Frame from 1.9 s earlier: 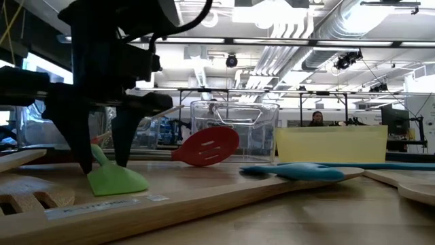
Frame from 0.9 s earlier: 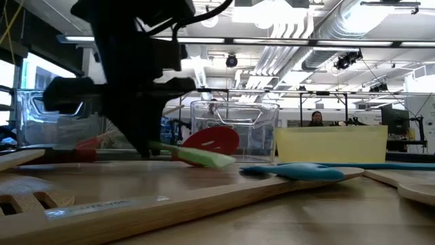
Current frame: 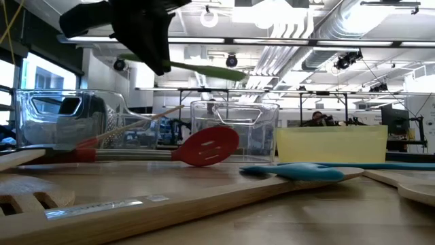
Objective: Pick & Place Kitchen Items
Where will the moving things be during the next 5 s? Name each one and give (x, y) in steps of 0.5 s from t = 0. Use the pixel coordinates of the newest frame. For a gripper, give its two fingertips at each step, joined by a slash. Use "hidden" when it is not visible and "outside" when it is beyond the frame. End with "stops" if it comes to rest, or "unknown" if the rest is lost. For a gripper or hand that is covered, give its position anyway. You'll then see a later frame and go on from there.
green silicone spatula: (182, 67) (146, 14) (112, 22) (102, 59) (99, 65) (101, 73) (95, 78) (94, 82) (93, 86) (100, 114) (102, 130)
robot's left gripper: (165, 71)/(162, 73) (144, 24)/(143, 25) (110, 32)/(111, 32) (105, 67)/(106, 65) (102, 72)/(104, 71) (101, 81)/(102, 80) (97, 86)/(98, 85) (98, 91)/(100, 90) (97, 93)/(98, 92) (96, 93)/(98, 91) (98, 91)/(100, 89)

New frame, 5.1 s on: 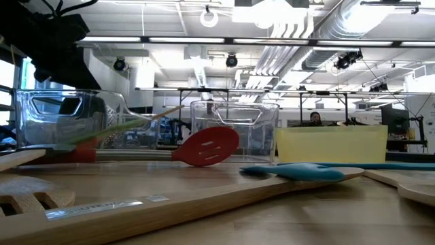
robot's left gripper: (99, 90)/(101, 88) (102, 86)/(104, 85) (111, 77)/(116, 72) (111, 77)/(116, 72) (112, 76)/(117, 71) (112, 77)/(115, 68) (117, 69)/(119, 58) (124, 58)/(126, 45) (125, 60)/(127, 48) stops
robot's right gripper: outside outside outside outside outside/(394, 10) outside outside outside outside outside outside

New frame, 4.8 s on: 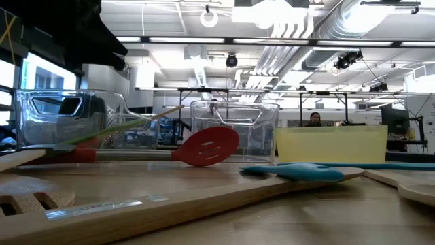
blue spatula with wooden handle: hidden hidden hidden hidden (355, 16) (271, 16) (225, 17) (209, 20) (206, 20) stops
robot's left gripper: (125, 62)/(127, 51) (128, 56)/(130, 44) (128, 56)/(130, 44) (140, 32)/(139, 17) outside outside outside outside outside stops

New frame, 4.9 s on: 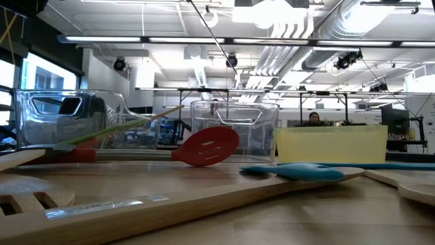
blue spatula with wooden handle: (203, 20) (204, 21) (204, 21) (203, 23) (202, 28) (203, 28) (211, 19) (214, 12) (213, 15) (214, 42) (224, 67)
robot's left gripper: outside outside outside outside outside outside outside outside outside (208, 5)/(211, 0) (220, 45)/(222, 41)
robot's right gripper: outside outside outside outside outside outside outside outside outside outside (289, 5)/(293, 4)

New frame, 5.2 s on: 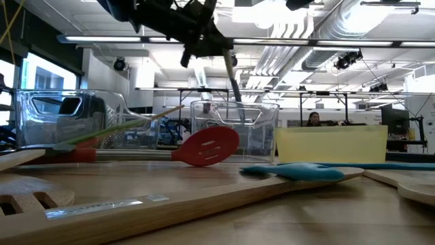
blue spatula with wooden handle: (232, 79) (240, 95) (242, 97) (247, 107) (252, 116) (252, 118) (253, 119) (253, 121) (253, 123) (254, 125) (242, 151)
robot's left gripper: (227, 53)/(230, 48) (235, 68)/(238, 64) (237, 69)/(240, 65) (246, 87)/(249, 83) (243, 93)/(246, 88) (242, 95)/(246, 90) (242, 96)/(246, 90) (243, 95)/(246, 90) (240, 98)/(246, 90) stops

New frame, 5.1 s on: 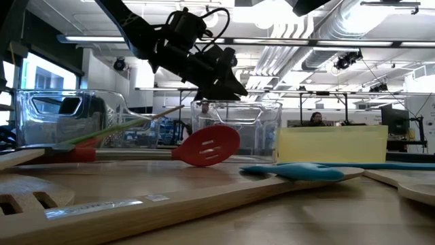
robot's left gripper: (238, 98)/(245, 92) (248, 84)/(251, 77) (217, 50)/(215, 40) (168, 63)/(158, 49) (156, 98)/(151, 90) (160, 130)/(156, 130) (153, 150)/(148, 152) (148, 169)/(143, 173) (148, 171)/(142, 175) (144, 173)/(143, 174) (141, 174)/(139, 175)
robot's right gripper: (296, 12)/(297, 9) (296, 12)/(298, 10) (289, 18)/(293, 15) (274, 28)/(282, 27) (259, 42)/(269, 42) (264, 40)/(272, 42) stops

